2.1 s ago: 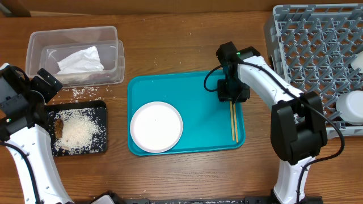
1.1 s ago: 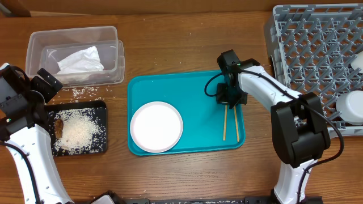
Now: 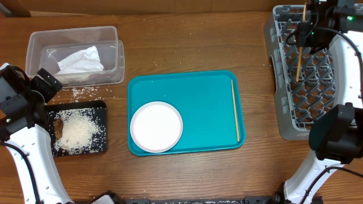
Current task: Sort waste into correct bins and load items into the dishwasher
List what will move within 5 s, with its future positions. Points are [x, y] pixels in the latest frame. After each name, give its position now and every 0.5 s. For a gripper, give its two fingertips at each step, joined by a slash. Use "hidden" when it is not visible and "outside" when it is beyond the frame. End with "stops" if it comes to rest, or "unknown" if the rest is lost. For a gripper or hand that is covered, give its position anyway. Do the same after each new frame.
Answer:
wooden chopstick: [301, 43] [289, 69] stops
wooden chopstick: [235, 111] [235, 111] [235, 111] [235, 111] [233, 111] [241, 103] [264, 80] [287, 57] [291, 57] [289, 64] [289, 67]
robot's right gripper: [301, 37]/[302, 37] [290, 48]/[302, 49] [245, 78]/[256, 81] [223, 106]/[236, 107] [226, 108]/[236, 109] [236, 97]/[236, 97] [315, 25]/[315, 25] [298, 43]/[300, 43] [283, 55]/[295, 58] [210, 81]/[222, 83] [176, 121]/[188, 121]

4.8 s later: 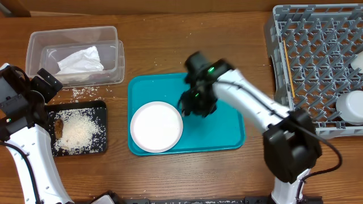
pale pink plate: [157, 127] [157, 127] [174, 111] [291, 36] [314, 22] [313, 30] [309, 33] stops
robot's right gripper: [184, 114]/[196, 113] [176, 128]/[187, 129] [199, 113]/[199, 113] [338, 28]/[338, 28] [344, 32]/[344, 32] [342, 37]/[343, 37] [306, 42]/[336, 51] [301, 59]/[333, 77] [276, 95]/[315, 104] [266, 133]/[301, 145] [262, 125]/[296, 136]

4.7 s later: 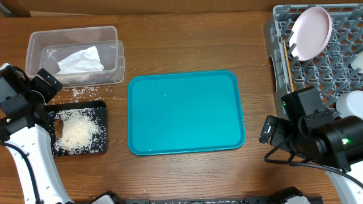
robot's left gripper: [25, 99]/[49, 77] [25, 99]/[49, 77] [25, 99]/[49, 77] [25, 99]/[49, 77] [25, 99]/[49, 77] [25, 99]/[49, 77] [25, 99]/[49, 77] [25, 99]/[49, 77] [25, 99]/[49, 77] [28, 98]/[51, 76] [88, 92]/[118, 83]
robot's right gripper: [265, 133]/[300, 145] [256, 108]/[289, 116] [265, 103]/[293, 103] [262, 109]/[290, 105] [270, 110]/[300, 107] [265, 114]/[294, 113] [266, 114]/[295, 113] stops

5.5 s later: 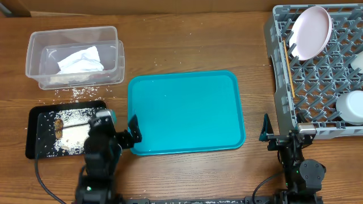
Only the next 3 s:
robot's left gripper: [108, 120]/[135, 116] [108, 122]/[135, 120] [104, 121]/[132, 119] [99, 120]/[129, 119] stops

